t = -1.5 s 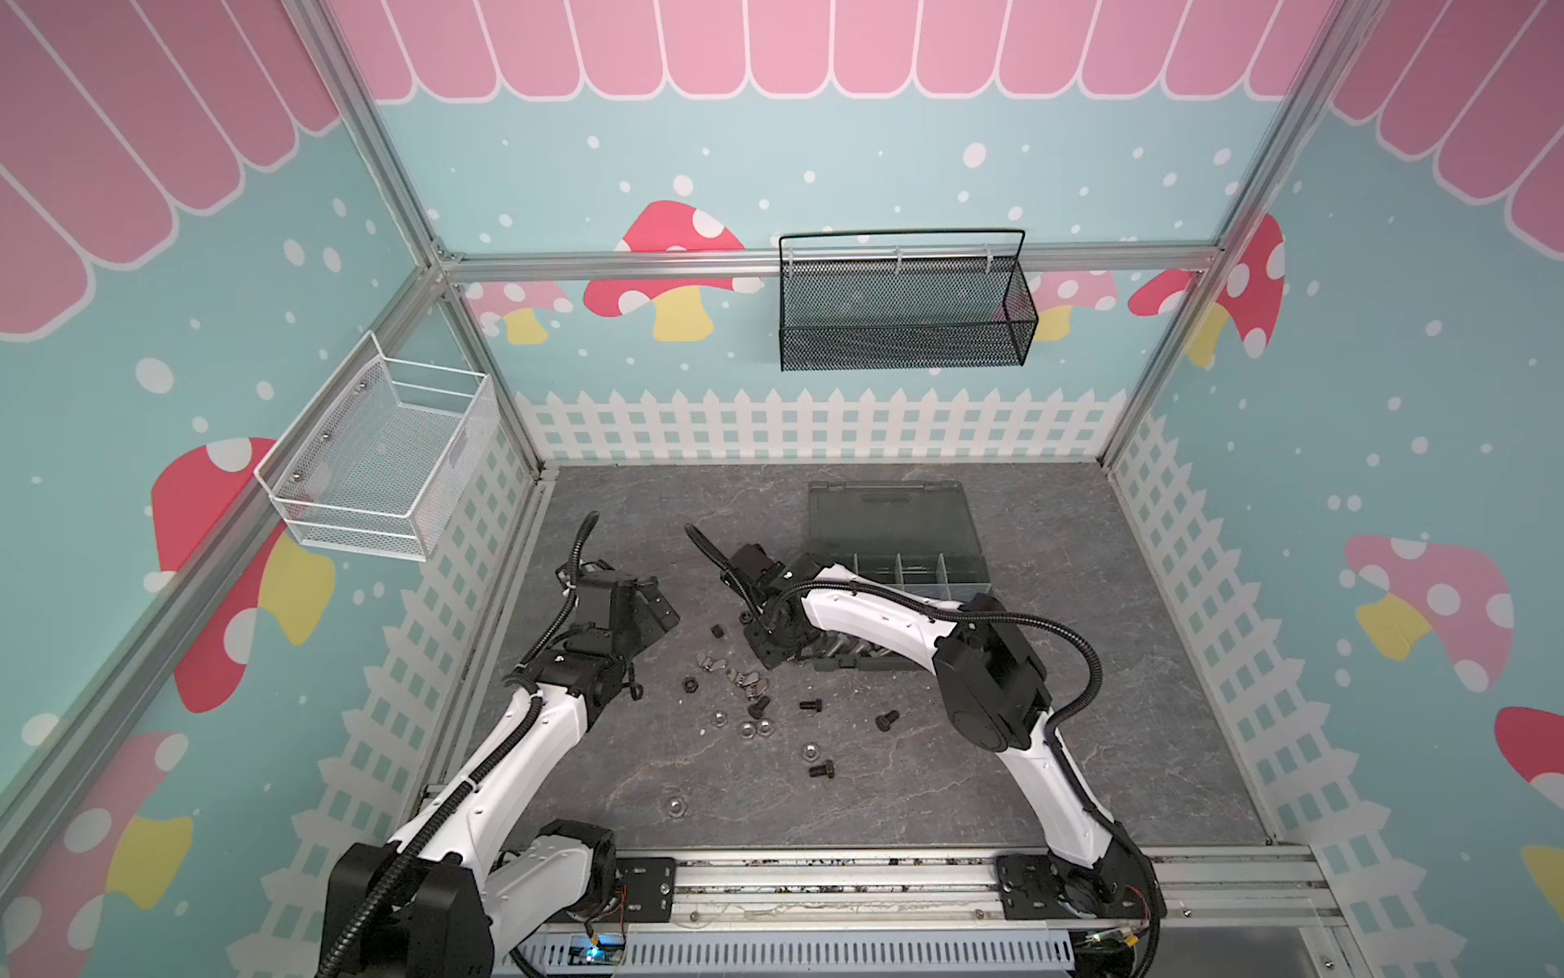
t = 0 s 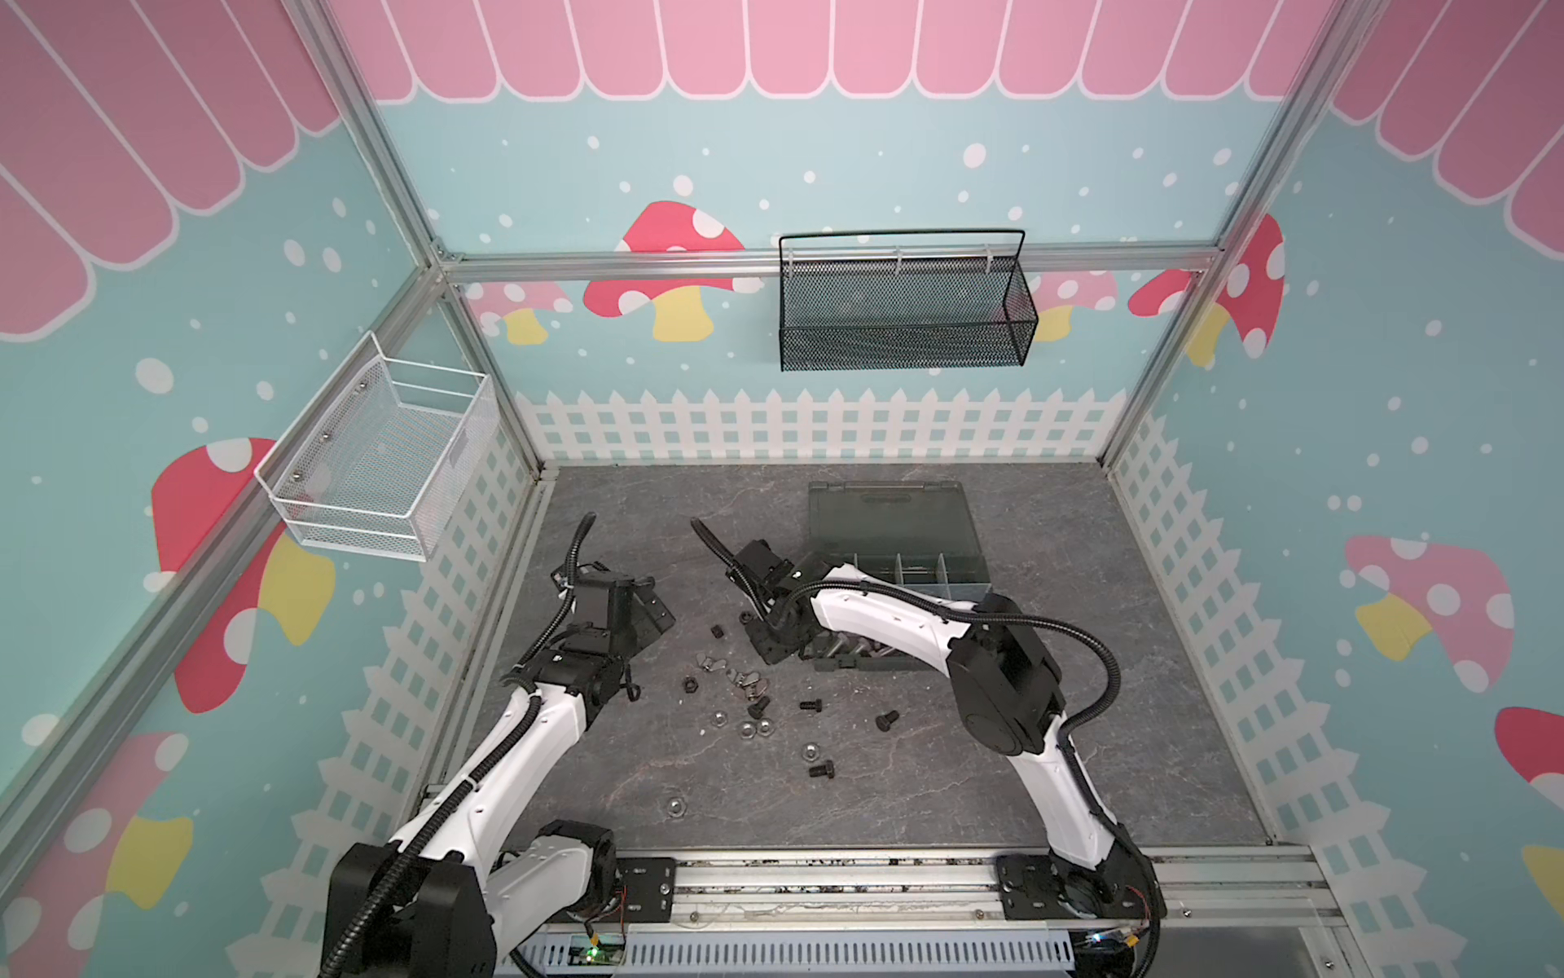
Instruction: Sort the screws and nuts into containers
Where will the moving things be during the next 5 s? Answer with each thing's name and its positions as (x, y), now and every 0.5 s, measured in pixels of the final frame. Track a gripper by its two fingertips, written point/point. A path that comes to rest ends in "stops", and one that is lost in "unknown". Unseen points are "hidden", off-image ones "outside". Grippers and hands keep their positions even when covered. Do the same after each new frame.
robot's right gripper: (774, 644)/(782, 639) (863, 596)/(872, 594) (932, 624)/(942, 624) (927, 633)/(936, 633) (923, 640)/(942, 639) (916, 630)/(939, 628) (824, 608)/(847, 600) (738, 642)/(758, 625) (703, 655)/(721, 636) (698, 667)/(714, 649) (705, 665)/(711, 658)

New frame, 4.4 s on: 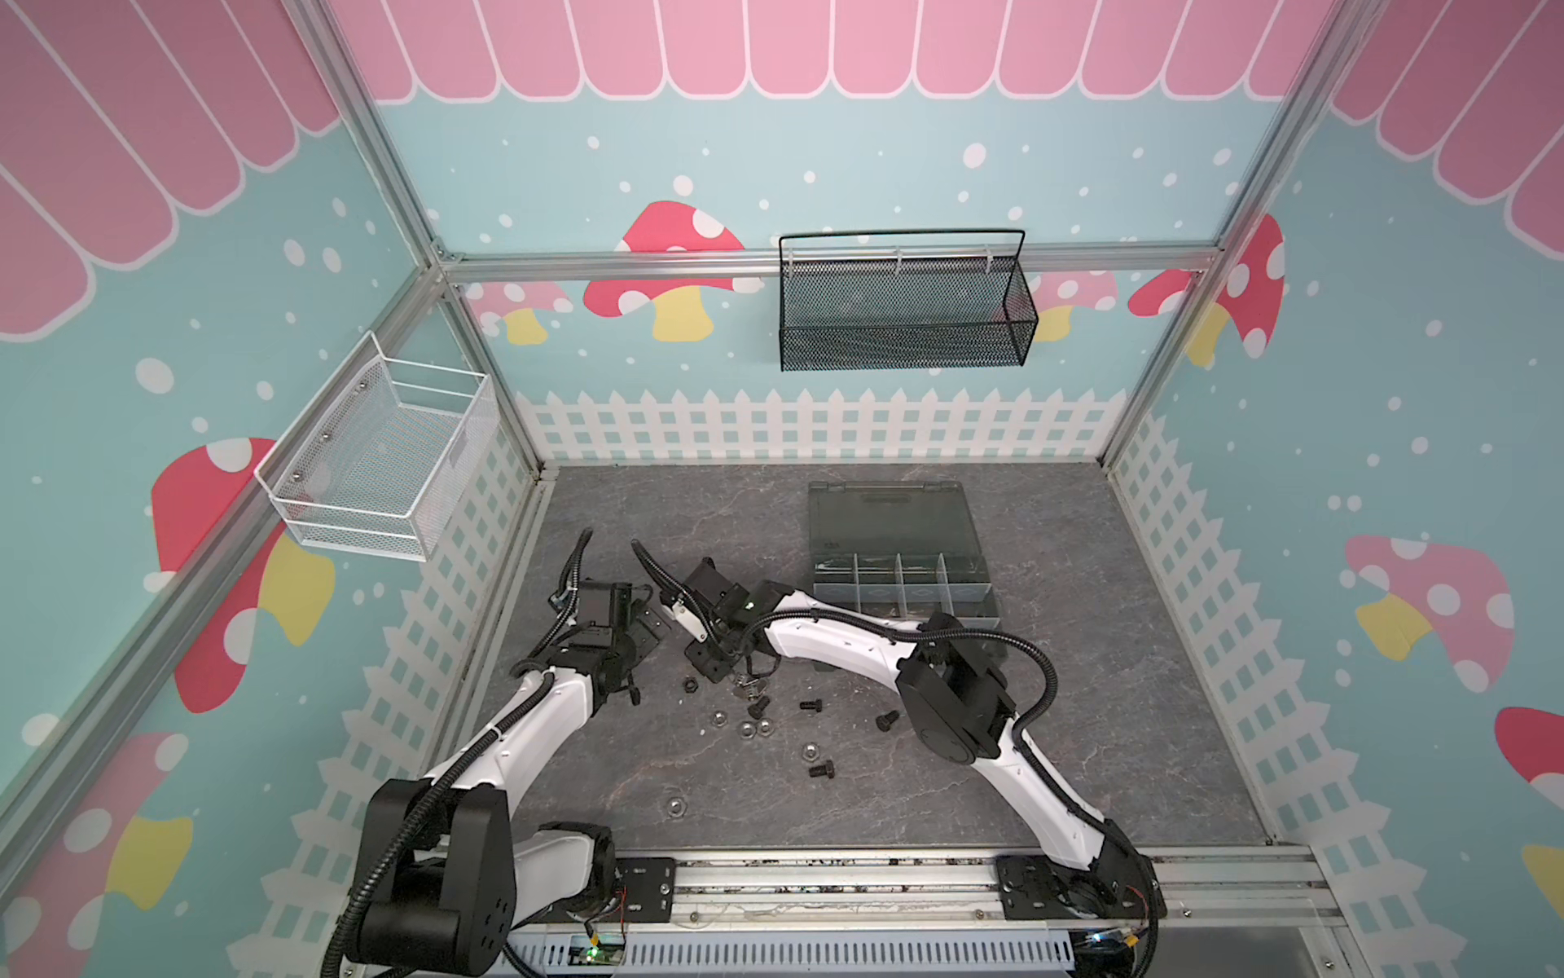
robot's right gripper: (697, 663)/(713, 645) (704, 666)/(712, 657) (714, 667)/(721, 660) (781, 610)/(789, 606) (898, 619)/(907, 616) (914, 633)/(923, 631) (915, 643)/(933, 639) (914, 639)/(937, 634) (828, 620)/(853, 608) (753, 661)/(774, 641) (739, 674)/(759, 652)

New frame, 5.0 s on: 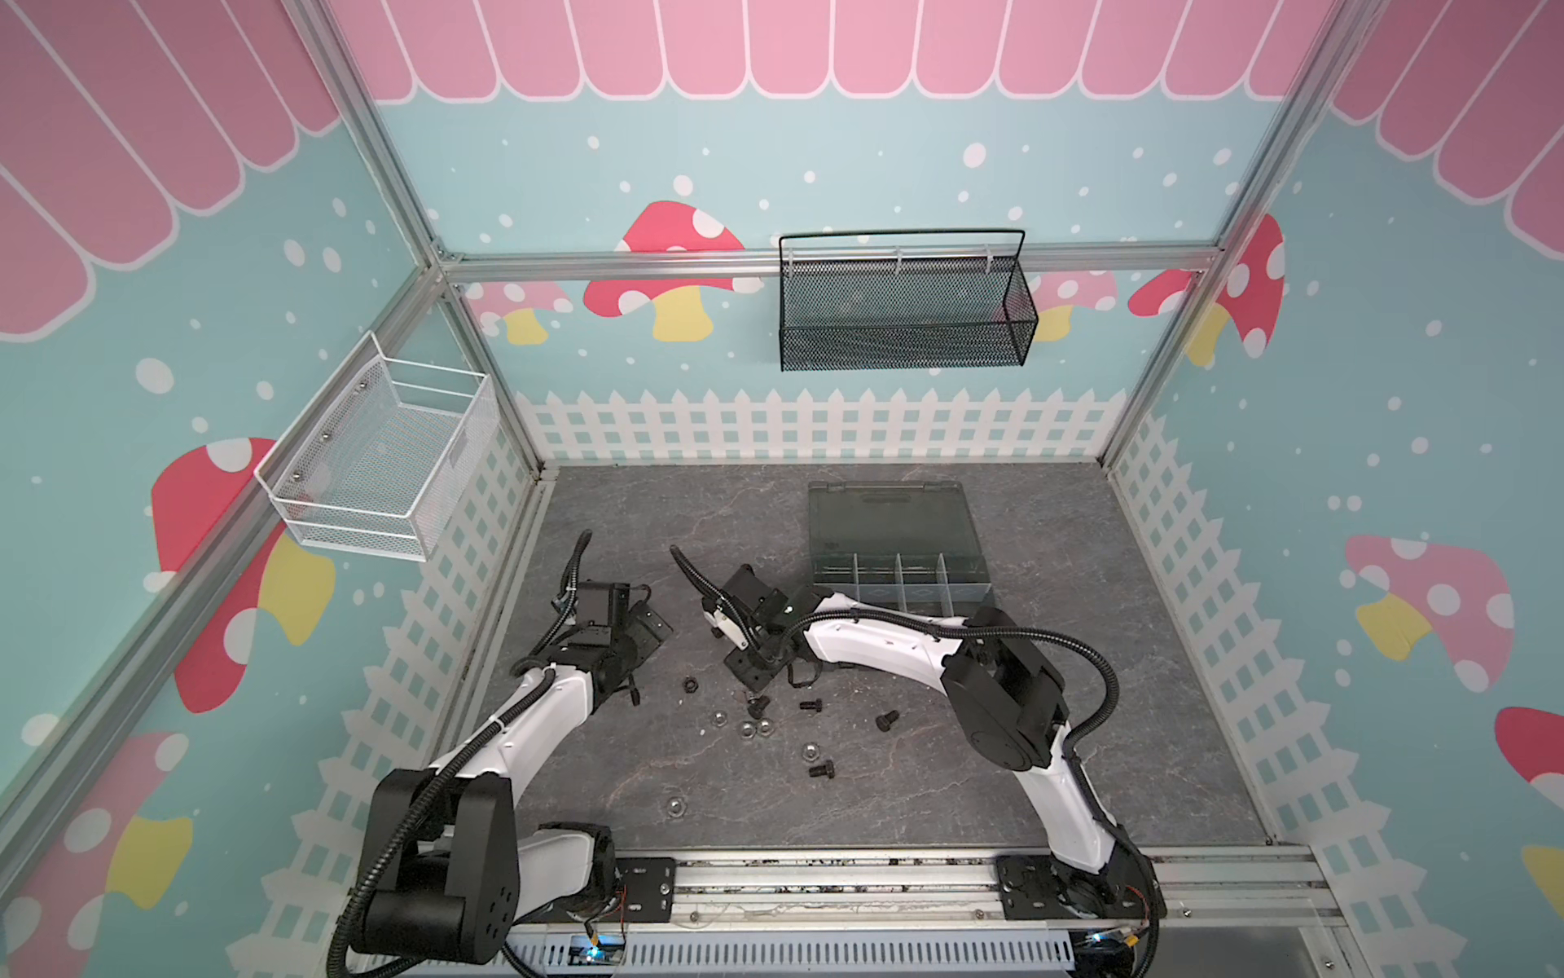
robot's right gripper: (739, 674)/(759, 652) (739, 678)/(756, 660) (743, 672)/(749, 666) (754, 664)/(760, 658) (837, 616)/(844, 612) (931, 638)/(940, 635) (954, 640)/(962, 638) (951, 644)/(971, 640) (933, 620)/(958, 615) (812, 629)/(836, 615) (750, 677)/(773, 652)

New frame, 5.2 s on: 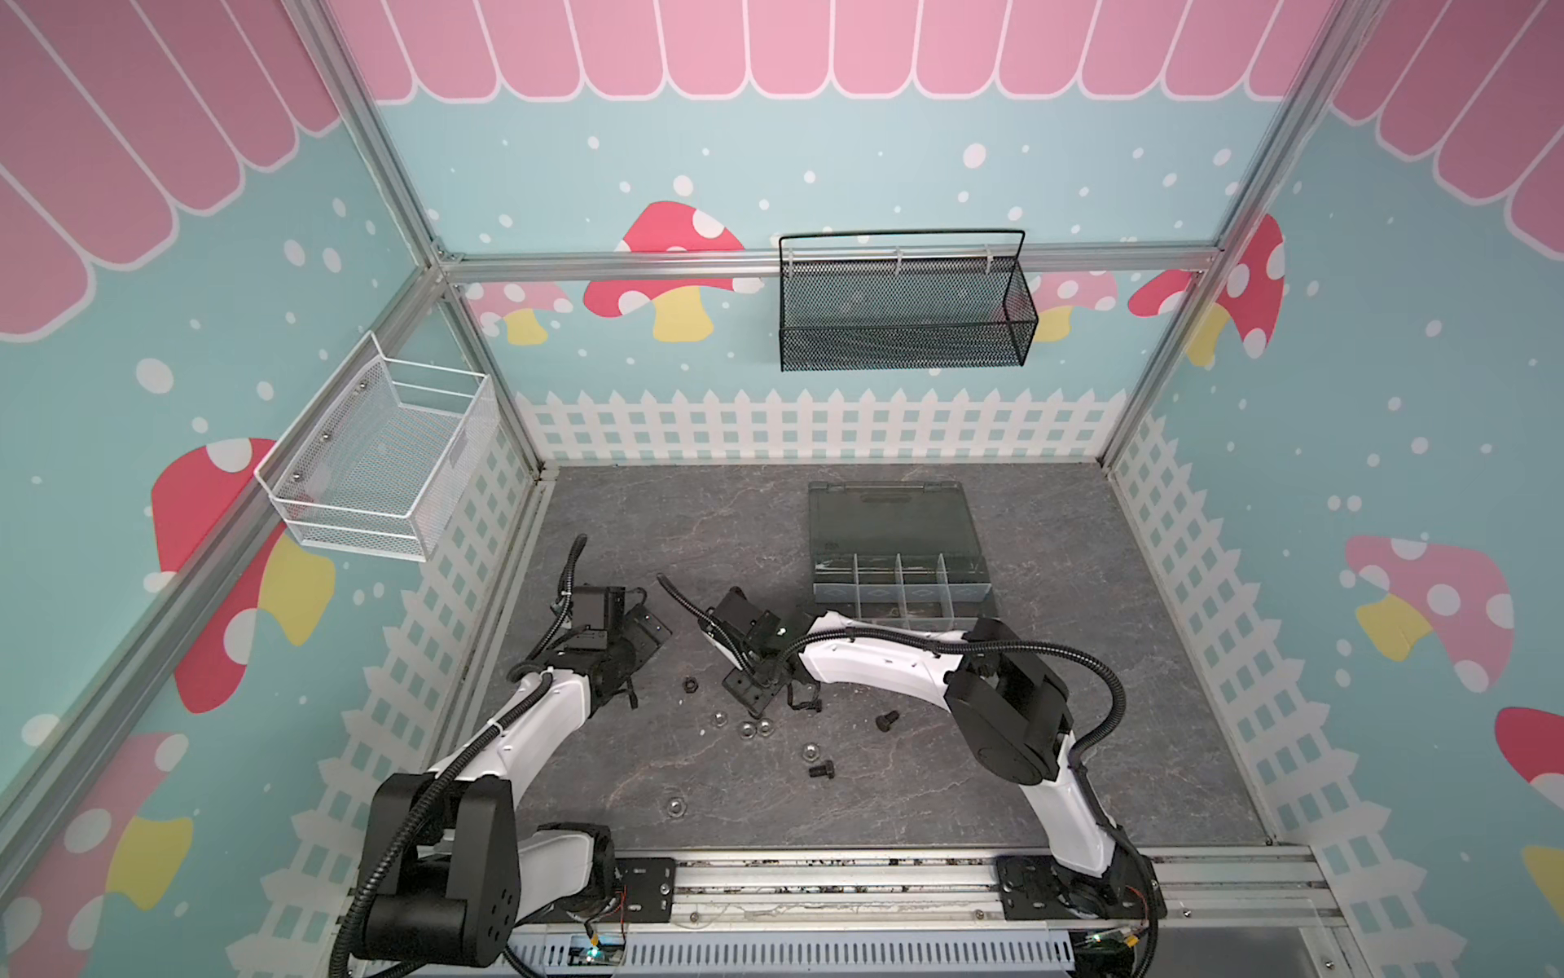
robot's right gripper: (742, 691)/(765, 663) (741, 700)/(764, 671) (749, 689)/(772, 665) (754, 682)/(772, 666) (763, 684)/(772, 675) (771, 678)/(777, 672) (845, 615)/(854, 611) (937, 631)/(946, 631) (974, 640)/(983, 640) (977, 640)/(991, 641) (975, 633)/(998, 634)

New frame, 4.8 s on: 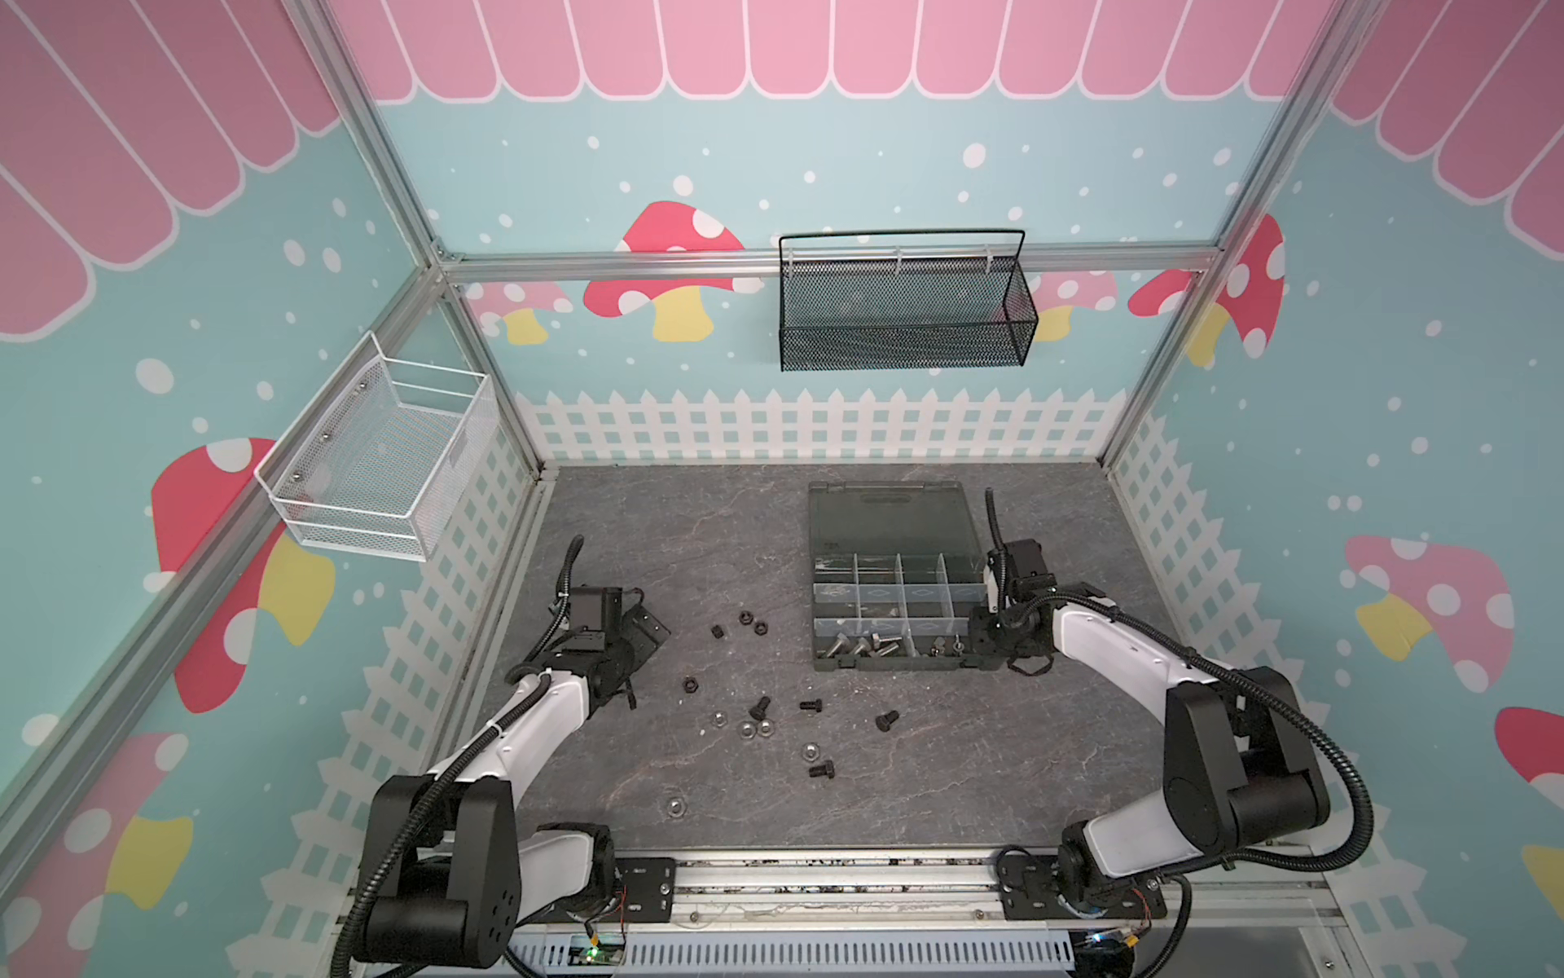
robot's right gripper: (974, 639)/(995, 640) (958, 616)/(982, 616) (900, 643)/(923, 640) (864, 699)/(892, 694) (874, 709)/(907, 704) (875, 721)/(908, 716) (882, 727)/(909, 724) (888, 728)/(903, 727) (892, 711)/(907, 709) (939, 623)/(954, 624) (965, 590)/(979, 591)

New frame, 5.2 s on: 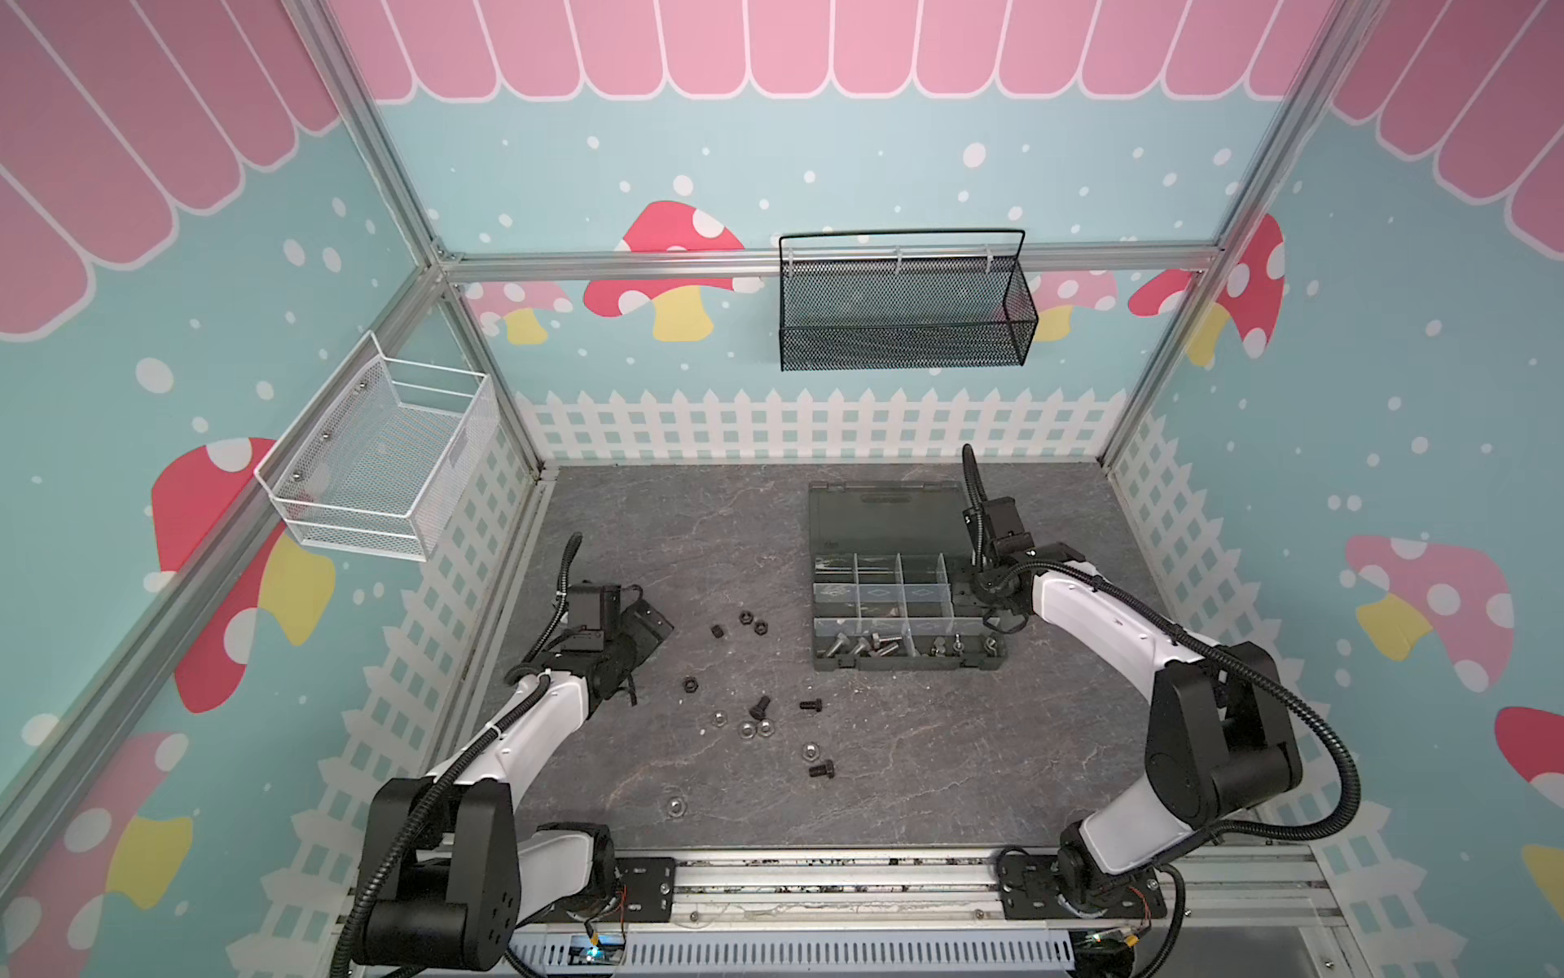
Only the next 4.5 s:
robot's left gripper: (619, 663)/(660, 619) (619, 661)/(660, 617) (616, 654)/(656, 609) (605, 646)/(648, 602) (597, 642)/(635, 599) (596, 649)/(635, 604) (601, 658)/(640, 614) stops
robot's right gripper: (966, 587)/(980, 588) (963, 591)/(977, 591) (956, 600)/(975, 601) (956, 590)/(979, 590) (894, 621)/(920, 616) (830, 743)/(856, 721) (824, 784)/(851, 755) (826, 786)/(852, 756) (827, 772)/(853, 745) (830, 755)/(856, 735)

